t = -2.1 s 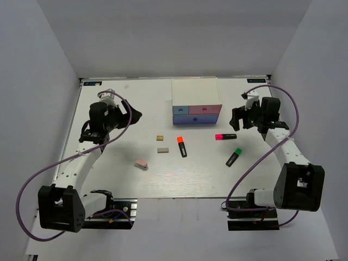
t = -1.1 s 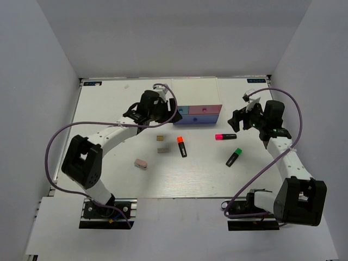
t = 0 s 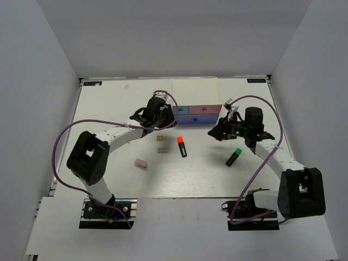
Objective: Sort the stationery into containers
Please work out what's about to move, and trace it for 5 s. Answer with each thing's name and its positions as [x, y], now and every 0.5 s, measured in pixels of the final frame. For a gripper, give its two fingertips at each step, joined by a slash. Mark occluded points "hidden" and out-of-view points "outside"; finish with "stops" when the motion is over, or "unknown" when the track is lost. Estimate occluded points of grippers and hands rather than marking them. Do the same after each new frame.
robot's left gripper: [171, 123]/[176, 122] [179, 117]/[184, 116] [177, 113]/[184, 111] [179, 113]/[184, 112] [178, 113]/[183, 112] [178, 112]/[182, 112] [179, 114]/[183, 114] [179, 123]/[183, 123] [174, 127]/[186, 126] [158, 139]/[169, 137] [151, 138]/[163, 135]
robot's right gripper: [208, 132]/[213, 128] [209, 131]/[215, 127] [210, 132]/[215, 128] [210, 132]/[215, 128] [210, 132]/[215, 128] [210, 133]/[216, 130] [210, 134]/[216, 130] [210, 134]/[216, 130] [210, 134]/[216, 130] [213, 136]/[214, 135] [214, 139]/[214, 138]

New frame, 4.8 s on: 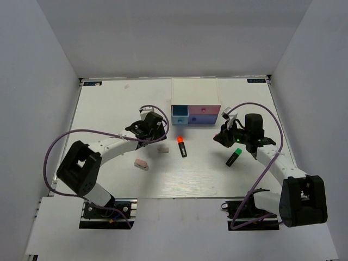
small yellow eraser: hidden [160, 138] [160, 138] hidden hidden hidden hidden hidden [184, 114] [184, 114] hidden
robot's left gripper: [152, 138]/[163, 135] [155, 134]/[166, 133] [155, 136]/[164, 135] [156, 136]/[163, 136] [155, 137]/[161, 137] [154, 124]/[160, 123] [169, 108]/[175, 108] [174, 105]/[181, 104] [174, 106]/[185, 105] [148, 126]/[163, 122] [130, 153]/[143, 146]
robot's right gripper: [214, 138]/[214, 137] [214, 139]/[214, 138] [214, 139]/[215, 138] [213, 139]/[215, 138] [213, 139]/[215, 138] [213, 141]/[215, 139] [213, 140]/[214, 140] [213, 141]/[214, 139] [210, 145]/[214, 139] [192, 157]/[192, 145] [170, 152]/[169, 142]

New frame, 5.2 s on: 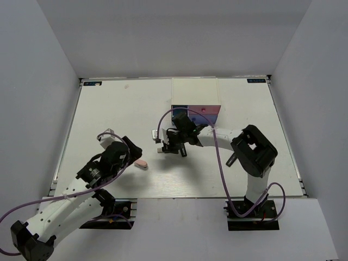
grey eraser: [163, 150] [163, 151] [164, 150] [165, 129] [179, 113] hidden hidden hidden hidden hidden hidden
robot's left gripper: [128, 158]/[141, 149] [128, 160]/[141, 151] [131, 161]/[145, 152] [133, 163]/[146, 153] [135, 165]/[148, 155] [136, 165]/[149, 154] [136, 165]/[149, 155] stops
robot's right gripper: [164, 152]/[163, 142] [163, 155]/[162, 149] [163, 152]/[162, 150] [165, 130]/[166, 127] [179, 114]/[180, 112] [177, 112]/[179, 108] [177, 111]/[177, 111] [176, 121]/[176, 121] [180, 115]/[180, 115] [182, 108]/[182, 108] [187, 116]/[190, 113]

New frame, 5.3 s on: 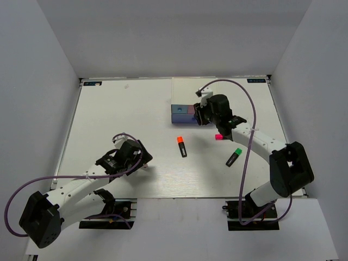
pink mini stapler: [141, 164] [141, 164] [141, 164] [141, 164] [141, 164] [141, 164] hidden [166, 131] [188, 106] [199, 101] [202, 105]
robot's left gripper: [137, 166]/[151, 157] [137, 166]/[151, 157] [137, 166]/[151, 157] [138, 166]/[153, 157] [138, 165]/[153, 156] [139, 165]/[149, 159] [145, 158]/[149, 156] [164, 132]/[169, 132] [184, 105]/[188, 108] [195, 105]/[198, 108] [197, 107]/[200, 110]
robot's right gripper: [195, 116]/[200, 113] [201, 113]/[207, 113] [202, 111]/[205, 112] [203, 115]/[206, 115] [204, 121]/[207, 121] [199, 123]/[209, 124] [200, 129]/[206, 129] [199, 139]/[199, 139] [202, 142]/[202, 142] [206, 142]/[206, 142] [208, 141]/[208, 141]

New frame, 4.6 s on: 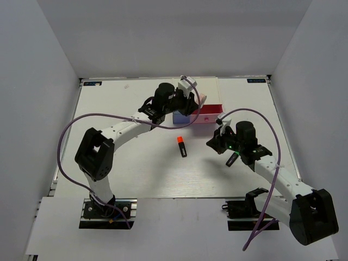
pink mini stapler: [201, 101] [202, 106] [200, 110] [200, 112] [200, 112] hidden hidden hidden hidden hidden hidden
robot's left gripper: [196, 103]/[199, 106] [196, 107]/[199, 110] [194, 103]/[201, 110] [190, 112]/[190, 112] [164, 138]/[178, 138] [165, 143]/[179, 140] [165, 143]/[179, 140] [164, 143]/[178, 140] [163, 147]/[176, 143] stops
robot's right gripper: [207, 143]/[207, 143] [208, 141]/[208, 141] [208, 141]/[208, 141] [205, 129]/[205, 129] [208, 122]/[208, 122] [208, 112]/[211, 111] [207, 112]/[207, 112] [200, 125]/[203, 124] [198, 125]/[201, 126] [194, 125]/[200, 128] [193, 142]/[204, 135]

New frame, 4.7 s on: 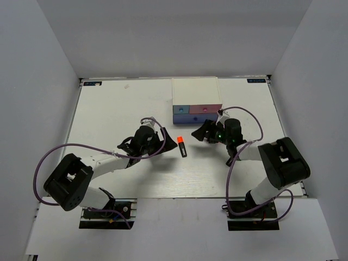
robot's left gripper: [163, 149]/[177, 145] [161, 147]/[174, 143] [156, 147]/[170, 143] [153, 149]/[166, 145] [152, 151]/[165, 147] stops
robot's right gripper: [192, 133]/[203, 134] [192, 146]/[201, 134] [181, 132]/[187, 116] [199, 141]/[203, 126] [208, 143]/[209, 137] [202, 136]/[202, 130] [196, 129]/[196, 122] [193, 125]/[192, 119] [194, 125]/[194, 119] [196, 123]/[196, 118] [198, 124]/[198, 124]

